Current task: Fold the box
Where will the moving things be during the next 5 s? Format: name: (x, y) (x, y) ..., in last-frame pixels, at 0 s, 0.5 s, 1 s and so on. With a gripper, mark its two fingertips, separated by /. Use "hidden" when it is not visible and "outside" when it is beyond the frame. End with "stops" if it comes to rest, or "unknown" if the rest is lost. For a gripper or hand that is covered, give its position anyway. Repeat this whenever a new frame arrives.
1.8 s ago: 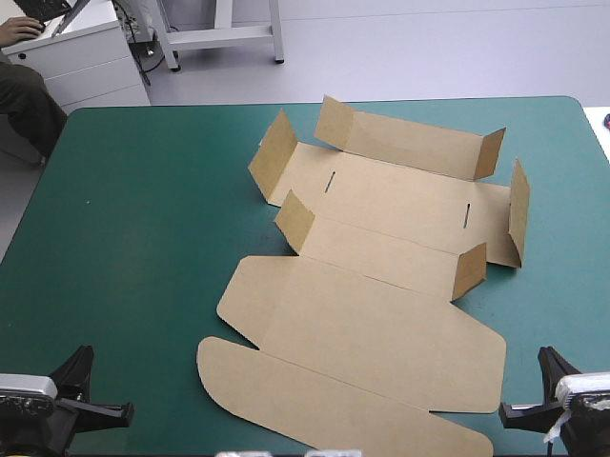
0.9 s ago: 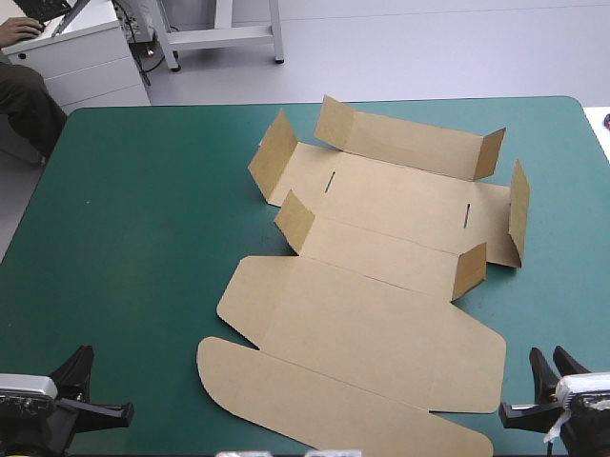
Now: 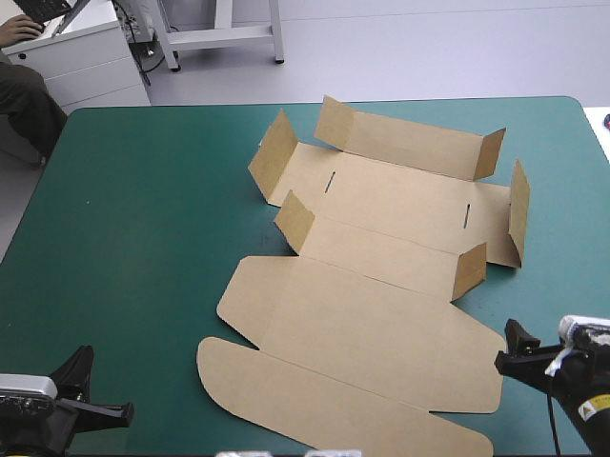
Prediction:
brown cardboard box: (370, 280) (370, 280) (370, 280) (364, 283) (349, 292) (333, 301) (324, 308) stops
left gripper: (83, 347)/(90, 347) (83, 347)/(90, 347) (83, 347)/(90, 347) (83, 347)/(90, 347) (83, 347)/(90, 347) (83, 347)/(90, 347) (83, 347)/(90, 347) (83, 347)/(90, 347) (71, 346)/(101, 347) (56, 343)/(112, 346) (57, 312)/(115, 313)
right gripper: (511, 321)/(566, 322) (493, 304)/(540, 301) (476, 286)/(513, 281) (449, 268)/(477, 261) (406, 248)/(425, 241) (363, 229)/(373, 222) (332, 214)/(336, 208) (330, 215)/(334, 194) (350, 186)/(362, 164) (389, 172)/(408, 155) (417, 209)/(440, 190)

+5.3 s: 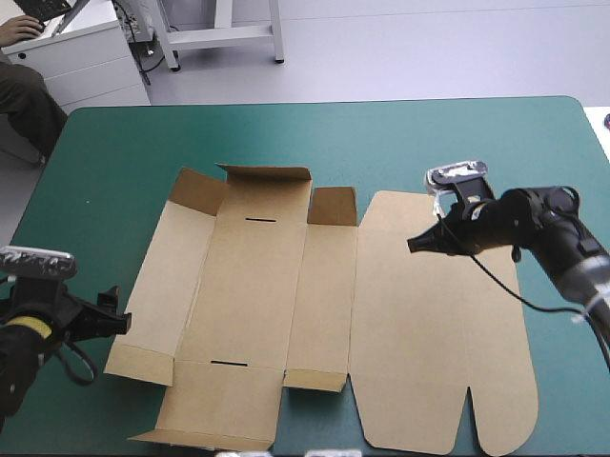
brown cardboard box: (325, 308) (325, 308) (325, 308) (328, 308) (322, 302) (308, 298) (292, 296) (308, 299) (330, 308) (322, 318) (306, 320)
left gripper: (61, 287)/(115, 287) (115, 268)/(136, 285) (133, 306)/(161, 298) (157, 313)/(170, 308) (159, 291)/(166, 289) (178, 248)/(182, 249) (205, 198)/(208, 203) (239, 182)/(242, 188) (260, 187)/(262, 193) (261, 195)/(261, 202) (259, 202)/(259, 210)
right gripper: (427, 240)/(452, 217) (465, 305)/(497, 286) (487, 342)/(534, 329) (492, 353)/(541, 342) (492, 359)/(541, 347) (489, 362)/(540, 350) (486, 363)/(537, 351) (484, 364)/(536, 351) (484, 364)/(536, 351) (484, 364)/(536, 351) (481, 347)/(529, 335)

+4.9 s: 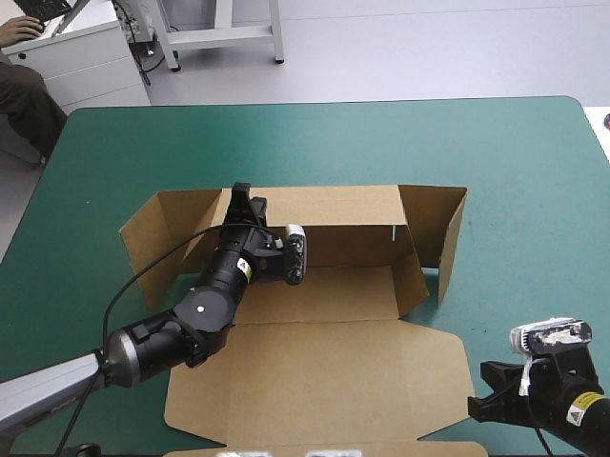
left gripper: (259, 200)/(259, 208) (260, 208)/(260, 216) (261, 216)/(261, 224) (258, 221)/(258, 228) stops
right gripper: (483, 364)/(536, 351) (476, 304)/(511, 293) (469, 244)/(487, 236) (460, 183)/(465, 176) (452, 189)/(454, 183) (451, 244)/(453, 238) (431, 273)/(432, 267) (402, 287)/(402, 281) (379, 282)/(378, 274) (400, 237)/(400, 230) (438, 207)/(438, 200)

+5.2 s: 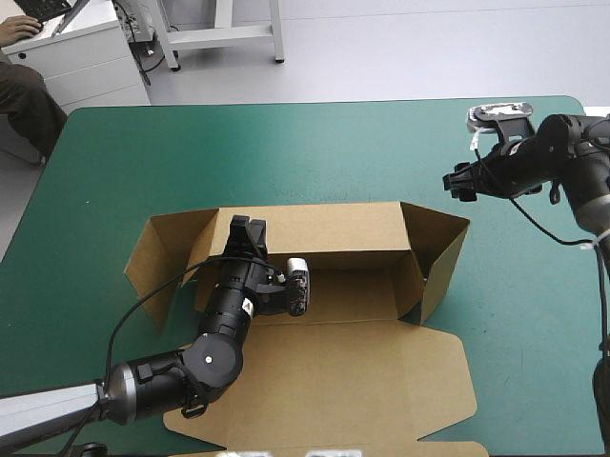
brown cardboard box: (308, 326) (308, 326) (305, 326) (304, 326) (304, 326) (302, 326) (294, 326) (290, 326) (303, 317) (322, 305) (324, 300)
left gripper: (258, 221)/(258, 228) (258, 221)/(258, 228) (258, 221)/(258, 228) (258, 221)/(258, 228) (258, 221)/(258, 228) (258, 221)/(258, 228) (254, 220)/(254, 227) (257, 214)/(255, 247) (275, 235)/(271, 276) (298, 266)/(292, 305) (290, 290)/(289, 326)
right gripper: (452, 195)/(453, 189) (440, 220)/(442, 215) (428, 259)/(429, 253) (411, 292)/(411, 285) (388, 293)/(389, 287) (370, 288)/(374, 284) (371, 297)/(384, 276) (372, 299)/(388, 272) (382, 266)/(397, 248) (398, 220)/(410, 214) (398, 198)/(409, 194)

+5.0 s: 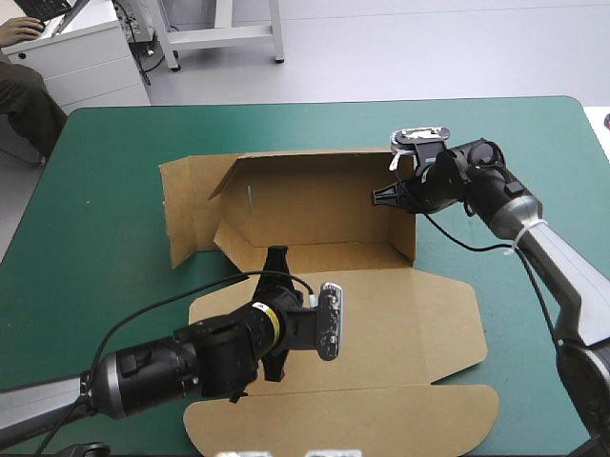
brown cardboard box: (324, 301) (324, 285) (319, 279) (328, 293) (340, 304) (341, 301) (331, 289) (325, 285) stops
left gripper: (294, 292)/(292, 328) (234, 243)/(250, 277) (170, 195)/(177, 212) (93, 186)/(96, 193) stops
right gripper: (397, 199)/(409, 195) (400, 185)/(411, 183) (403, 189)/(415, 187) (405, 196)/(416, 194) (415, 207)/(427, 203) (415, 211)/(432, 207) (406, 211)/(431, 207) (400, 190)/(444, 192) (402, 191)/(452, 197) (406, 199)/(457, 208) (406, 209)/(457, 221)

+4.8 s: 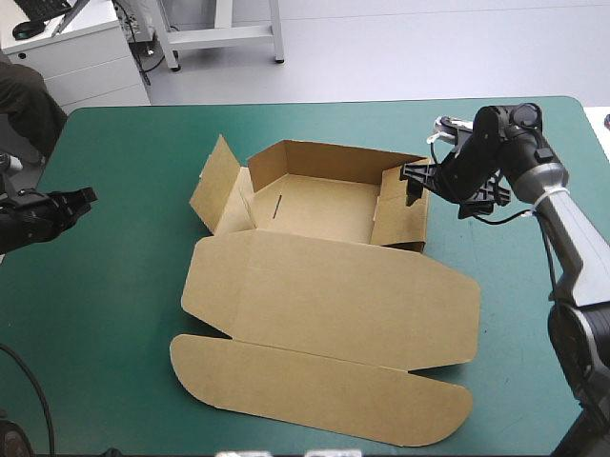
brown cardboard box: (324, 285) (324, 285) (323, 281) (327, 260) (322, 246) (305, 248) (327, 253) (345, 256) (359, 256) (347, 259) (333, 263)
left gripper: (91, 189)/(96, 198) (91, 188)/(95, 196) (91, 188)/(96, 197) (92, 189)/(97, 198) (96, 195)/(100, 203) (127, 201)/(129, 209) (191, 197)/(192, 203) (229, 193)/(229, 199) (255, 189)/(255, 196) stops
right gripper: (409, 204)/(460, 216) (402, 218)/(451, 229) (410, 214)/(431, 216) (420, 184)/(430, 182) (428, 158)/(438, 155) (417, 156)/(427, 153) (417, 161)/(427, 158) (423, 162)/(433, 159) (428, 161)/(439, 158) (415, 164)/(425, 161) (399, 167)/(409, 164)

